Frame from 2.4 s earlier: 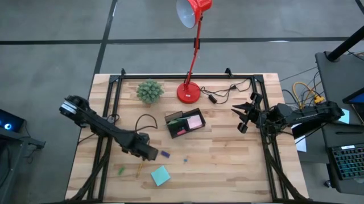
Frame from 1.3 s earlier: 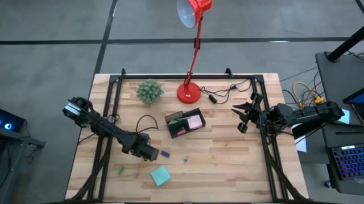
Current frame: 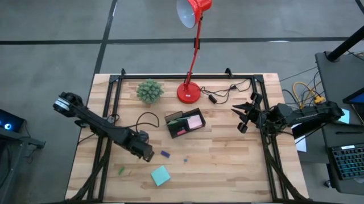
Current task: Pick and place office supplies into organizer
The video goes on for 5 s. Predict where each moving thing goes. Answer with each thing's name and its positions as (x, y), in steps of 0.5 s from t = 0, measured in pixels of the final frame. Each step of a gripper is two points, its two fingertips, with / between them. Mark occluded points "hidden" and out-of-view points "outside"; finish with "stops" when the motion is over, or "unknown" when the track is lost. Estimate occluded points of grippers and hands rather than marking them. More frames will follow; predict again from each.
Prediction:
yellow pencil: (140, 154) hidden hidden hidden hidden hidden hidden (175, 114) stops
robot's left gripper: (145, 154)/(145, 154) (169, 156)/(169, 157) (181, 132)/(181, 132) (178, 110)/(178, 110) (180, 109)/(181, 109) (181, 109)/(181, 110) (180, 108)/(182, 112) (182, 111)/(183, 116) (174, 148)/(173, 152) (167, 150)/(166, 154) (166, 152)/(165, 158)

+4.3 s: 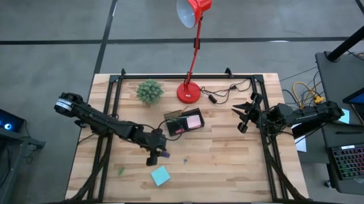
robot's left gripper: (167, 151)/(167, 155) (167, 151)/(166, 156) (166, 151)/(165, 159) (168, 147)/(168, 155) (169, 146)/(169, 154) (169, 150)/(169, 151) (177, 139)/(178, 139) (177, 130)/(177, 131) (178, 131)/(178, 131) (178, 129)/(180, 134) (172, 145)/(173, 150)

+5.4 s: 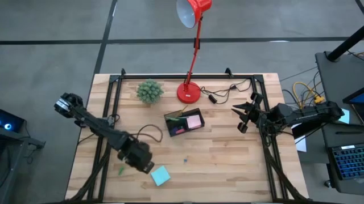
green eraser: (121, 171) hidden hidden hidden hidden hidden hidden hidden hidden hidden (174, 131)
robot's left gripper: (139, 169)/(144, 172) (121, 173)/(126, 175) (120, 171)/(125, 173) (120, 172)/(125, 174) (122, 173)/(122, 173) (136, 167)/(136, 168) (169, 143)/(169, 144) (176, 132)/(176, 132) (176, 130)/(177, 132) (182, 139)/(182, 143) (177, 161)/(177, 165)

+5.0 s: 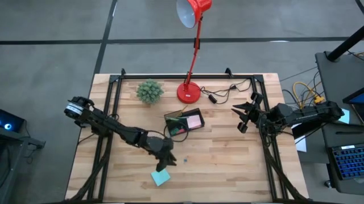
robot's left gripper: (177, 161)/(177, 165) (169, 173)/(170, 177) (163, 179)/(165, 183) (160, 182)/(163, 186) (161, 183)/(164, 187) (160, 181)/(163, 185) (160, 182)/(162, 186) (163, 183)/(165, 187) (163, 181)/(165, 185) (162, 180)/(162, 180) (162, 182)/(162, 182)

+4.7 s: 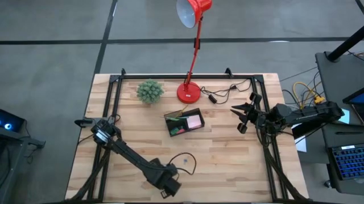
blue sticky note pad: hidden hidden (168, 175) (180, 161) (193, 148) (202, 134) (201, 124) (195, 121) stops
robot's left gripper: (161, 181)/(161, 181) (163, 181)/(163, 181) (165, 178)/(165, 178) (172, 169)/(172, 169) (187, 151)/(187, 151) (198, 128)/(198, 128) (196, 118)/(196, 118) (191, 115)/(191, 115) (190, 115)/(190, 115) (191, 115)/(191, 115) (191, 117)/(192, 117)

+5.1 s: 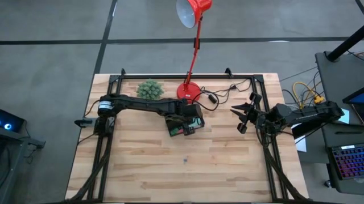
green eraser: (174, 131) (174, 131) (173, 133) hidden (176, 139) hidden hidden hidden (176, 139) stops
robot's left gripper: (191, 117)/(192, 118) (193, 115)/(195, 120) (197, 139)/(199, 143) (196, 141)/(198, 146) (196, 138)/(199, 142) (194, 148)/(197, 152) (186, 155)/(190, 158) (184, 155)/(188, 158) (188, 159)/(192, 162) (187, 160)/(193, 166) (183, 158)/(190, 164)

